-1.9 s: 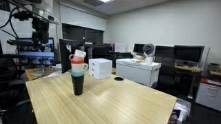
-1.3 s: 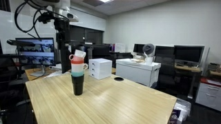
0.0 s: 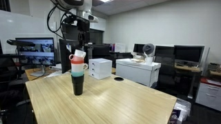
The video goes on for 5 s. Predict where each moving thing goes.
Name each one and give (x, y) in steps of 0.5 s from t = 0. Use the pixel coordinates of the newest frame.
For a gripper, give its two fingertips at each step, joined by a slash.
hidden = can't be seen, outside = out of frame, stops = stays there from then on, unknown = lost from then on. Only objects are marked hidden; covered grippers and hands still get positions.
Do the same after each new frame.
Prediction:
small white cup: (79, 56) (79, 56) (79, 56) (77, 56) (76, 56) (77, 56) (78, 54) (81, 51) (88, 49) (98, 52) (106, 63)
gripper: (85, 50)/(81, 48) (81, 51)/(77, 49) (80, 53)/(76, 51) (78, 54)/(76, 53) (77, 54)/(76, 54) (77, 54)/(77, 53) (78, 52)/(78, 52) (81, 48)/(81, 48) (86, 46)/(85, 46) (99, 49)/(99, 49) (109, 57)/(109, 57)

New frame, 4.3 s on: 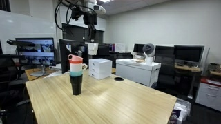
small white cup: (93, 49) (104, 56) (109, 70) (108, 88) (106, 106) (105, 123) hidden hidden hidden hidden hidden
gripper: (92, 46)/(92, 46) (104, 53)/(104, 53) (110, 66)/(110, 66) (114, 87)/(115, 86) (112, 113)/(113, 112) (113, 123)/(114, 123) outside outside outside (108, 78)/(117, 73) (98, 57)/(101, 56)

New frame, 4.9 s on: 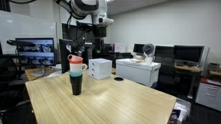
gripper: (100, 57)/(102, 56) (88, 57)/(88, 56) (79, 56)/(79, 55) (73, 62)/(74, 61) (73, 62)/(73, 62) (73, 61)/(73, 60) stops

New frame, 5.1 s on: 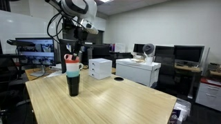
pink cup with handle: (71, 60) (72, 58) (75, 57) (72, 60) (72, 59) (74, 56) (81, 54) (95, 53) (100, 69) (84, 89) (72, 97)
white mug with red interior: (73, 67) (73, 65) (76, 64) (73, 67) (73, 66) (73, 67) (73, 67) (73, 68) (73, 68) hidden (73, 68)
gripper: (73, 60)/(73, 60) (74, 58)/(74, 58) (77, 57)/(77, 57) (75, 60)/(74, 58) (74, 59)/(74, 59) (74, 58)/(74, 57) (79, 49)/(78, 49) (92, 46)/(92, 46) (101, 69)/(102, 69) (74, 93)/(75, 92) (65, 96)/(67, 95)

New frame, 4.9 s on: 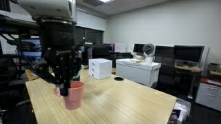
pink cup with handle: (73, 95) (68, 108) (75, 120) (90, 123) (102, 119) (109, 118) (112, 118) (111, 123) stops
gripper: (65, 96)/(67, 95) (61, 108)/(63, 107) outside outside (104, 123)/(104, 121) (113, 121)/(113, 120) (116, 122)/(116, 120) outside outside/(112, 120) (123, 77)/(113, 70) (101, 55)/(93, 52)

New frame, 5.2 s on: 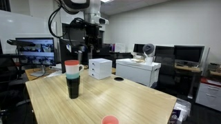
gripper: (97, 56)/(90, 53) (89, 57)/(83, 54) (81, 60)/(76, 57) (78, 65)/(74, 62) (76, 65)/(75, 64) (75, 65)/(74, 65) (74, 66)/(74, 65) (74, 65)/(74, 65) (74, 64)/(73, 64) (72, 61)/(72, 61) (72, 63)/(71, 63)

